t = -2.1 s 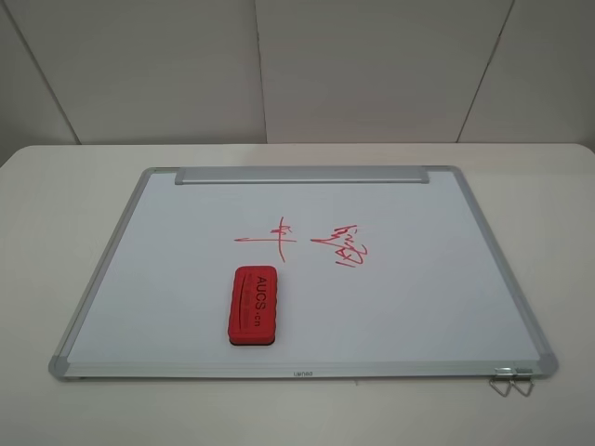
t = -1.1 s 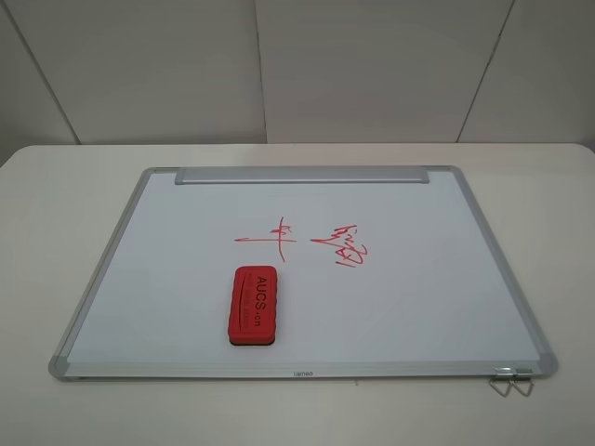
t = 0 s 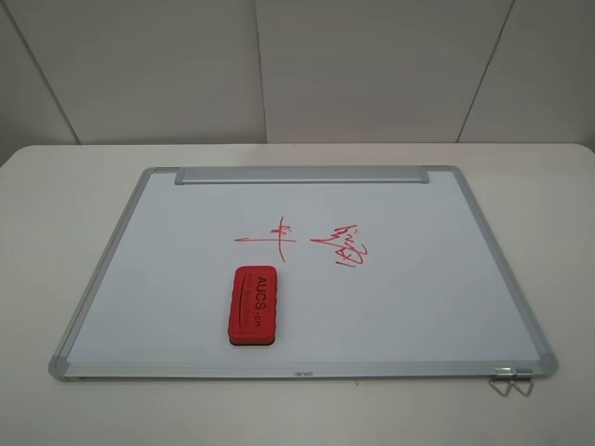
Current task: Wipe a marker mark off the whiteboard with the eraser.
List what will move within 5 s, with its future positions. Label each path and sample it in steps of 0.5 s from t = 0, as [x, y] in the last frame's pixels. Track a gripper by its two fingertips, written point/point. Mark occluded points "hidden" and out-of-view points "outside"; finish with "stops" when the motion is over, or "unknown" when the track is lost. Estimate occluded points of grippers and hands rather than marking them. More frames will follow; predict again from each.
red whiteboard eraser: [253, 305] [253, 305] [253, 305] [253, 305] [253, 305] [253, 305] [253, 305] [256, 304] [256, 288] [251, 249] [246, 229]
black robot gripper: outside [384, 231]/[459, 235] [233, 270]/[309, 262] [202, 282]/[280, 273] [214, 292]/[288, 284] [220, 299]/[291, 288] [224, 308]/[294, 295] [230, 306]/[287, 297] [232, 291]/[280, 279] [228, 253]/[274, 236] [227, 233]/[267, 218]

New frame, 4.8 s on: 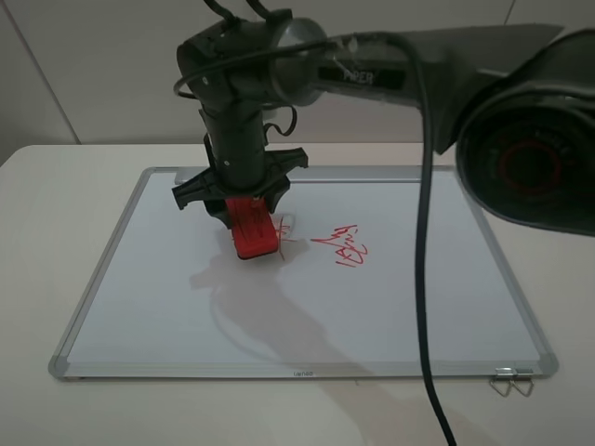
red whiteboard eraser: [250, 224] [239, 238] [239, 240] [244, 237] [266, 220] [289, 207] [288, 211] [272, 232] [248, 256] [262, 260] [284, 262]
black robot gripper: [230, 228]/[271, 213] [220, 244]/[258, 228] [221, 247]/[259, 230] [226, 243]/[263, 227] [247, 226]/[284, 213] [270, 212]/[306, 201] [269, 216]/[305, 205] [254, 239]/[290, 223] [227, 264]/[266, 244] [242, 267]/[280, 248] [263, 269]/[302, 250]

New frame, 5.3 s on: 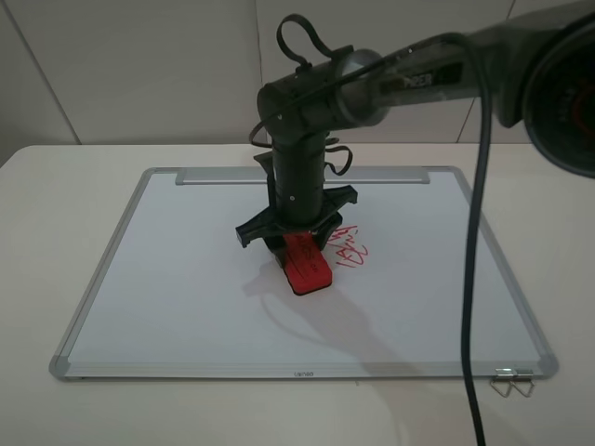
red whiteboard eraser: [303, 261] [282, 271] [304, 279] [361, 286] [417, 292] [448, 295] [452, 297] [445, 300] stops
black robot gripper: [282, 268]/[322, 250] [261, 280]/[300, 258] [283, 286]/[323, 266] [338, 288]/[383, 274] [393, 289]/[442, 282] [423, 291]/[474, 287] [428, 292]/[481, 288] [464, 257]/[542, 257] [508, 227]/[593, 232] outside outside

